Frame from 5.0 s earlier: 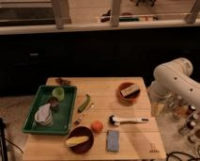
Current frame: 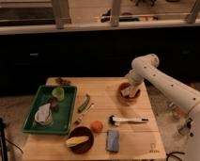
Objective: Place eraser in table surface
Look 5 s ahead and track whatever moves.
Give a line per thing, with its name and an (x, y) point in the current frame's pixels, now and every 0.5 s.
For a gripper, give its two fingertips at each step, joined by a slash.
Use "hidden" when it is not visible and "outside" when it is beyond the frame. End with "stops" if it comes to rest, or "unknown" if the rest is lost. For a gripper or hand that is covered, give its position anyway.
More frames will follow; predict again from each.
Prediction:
whiteboard eraser: (130, 91) (130, 91) (130, 91) (130, 91) (130, 91) (130, 91) (130, 91) (130, 91) (130, 90) (128, 90) (127, 89)
robot's right gripper: (131, 97)/(125, 79) (130, 97)/(125, 80) (130, 98)/(125, 81) (130, 100)/(125, 83) (131, 99)/(126, 82) (131, 98)/(126, 81) (131, 98)/(125, 81) (131, 98)/(125, 82) (130, 95)/(127, 88) (128, 93)/(127, 92) (126, 92)/(125, 91)

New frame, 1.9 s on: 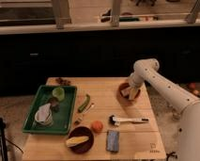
whiteboard eraser: (130, 91) (130, 91) (130, 91) (130, 91) (130, 91) (128, 90) (127, 89) (126, 90) (125, 91) (123, 91) (122, 92)
robot's right gripper: (130, 99)/(126, 82) (131, 98)/(126, 81) (131, 98)/(125, 81) (131, 98)/(125, 82) (130, 96)/(127, 87) (128, 93)/(127, 92) (126, 93)/(126, 92) (125, 90)/(125, 89) (126, 88)/(125, 87) (125, 87)/(125, 86) (122, 88)/(121, 87)

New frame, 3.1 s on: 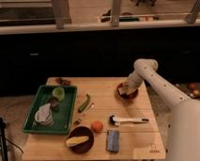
whiteboard eraser: (127, 89) (126, 90) (124, 91) (123, 92) (122, 93) (120, 93) (119, 94) (118, 95) (116, 96) (115, 97) (114, 98)
robot's right gripper: (126, 92)/(125, 91) (125, 90)/(125, 89) (126, 88)/(125, 87) (125, 86)/(124, 85) (119, 89)/(119, 88) (117, 92)/(116, 91) (114, 93)/(113, 92) (113, 94)/(112, 93) (112, 96)/(111, 95) (111, 97)/(110, 96) (110, 98)/(110, 97)

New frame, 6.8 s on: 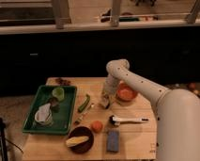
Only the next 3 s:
whiteboard eraser: (108, 101) (105, 103) (103, 104) (102, 105) (101, 105) (100, 106) (100, 106)
robot's right gripper: (106, 101)/(105, 100) (103, 103)/(102, 103) (105, 107)/(96, 103) (109, 108)/(92, 100) (110, 108)/(92, 100) (111, 107)/(93, 99) (111, 107)/(93, 98)

